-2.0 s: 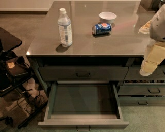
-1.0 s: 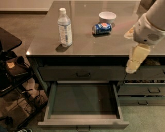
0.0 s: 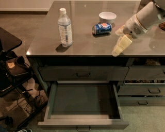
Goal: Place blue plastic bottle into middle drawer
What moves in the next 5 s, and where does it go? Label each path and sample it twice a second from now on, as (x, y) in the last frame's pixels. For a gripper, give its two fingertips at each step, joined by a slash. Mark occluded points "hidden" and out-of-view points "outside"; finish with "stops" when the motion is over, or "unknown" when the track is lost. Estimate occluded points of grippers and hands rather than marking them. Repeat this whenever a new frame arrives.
robot gripper: (114, 54)/(116, 33) (111, 49)/(116, 30) (103, 50)/(106, 30) (91, 47)/(95, 25) (81, 37)/(88, 15) (78, 36)/(86, 14) (71, 34)/(80, 14) (66, 30)/(76, 11) (66, 30)/(77, 12) (63, 34)/(72, 15) (59, 36)/(68, 16)

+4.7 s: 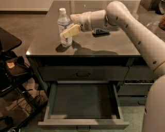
clear plastic bottle with blue label: (65, 29) (64, 29) (62, 28) (61, 29) (60, 29) (61, 29) (64, 29) (64, 36) (77, 48) (73, 58) (70, 78)
robot gripper: (61, 36)/(71, 16) (57, 36)/(66, 16) (53, 36)/(62, 16) (52, 32)/(58, 19) (52, 30)/(56, 21) (54, 29)/(57, 21) (57, 29)/(61, 20) (58, 37)/(62, 27) (71, 50)/(75, 39) (66, 60)/(70, 49) (62, 81)/(66, 71)

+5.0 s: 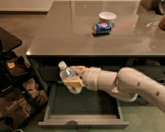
clear plastic bottle with blue label: (70, 78) (71, 81) (72, 83) (74, 92) (76, 97) (78, 99) (80, 100) (82, 101) (84, 102) stops
robot gripper: (62, 81)/(66, 71) (63, 83)/(67, 73) (64, 85)/(68, 76) (67, 93)/(71, 85) (69, 97)/(73, 89) (71, 99)/(74, 91) (73, 100)/(77, 93) (76, 101)/(80, 94) (78, 102)/(82, 95) (80, 103)/(83, 96) (80, 103)/(84, 95)

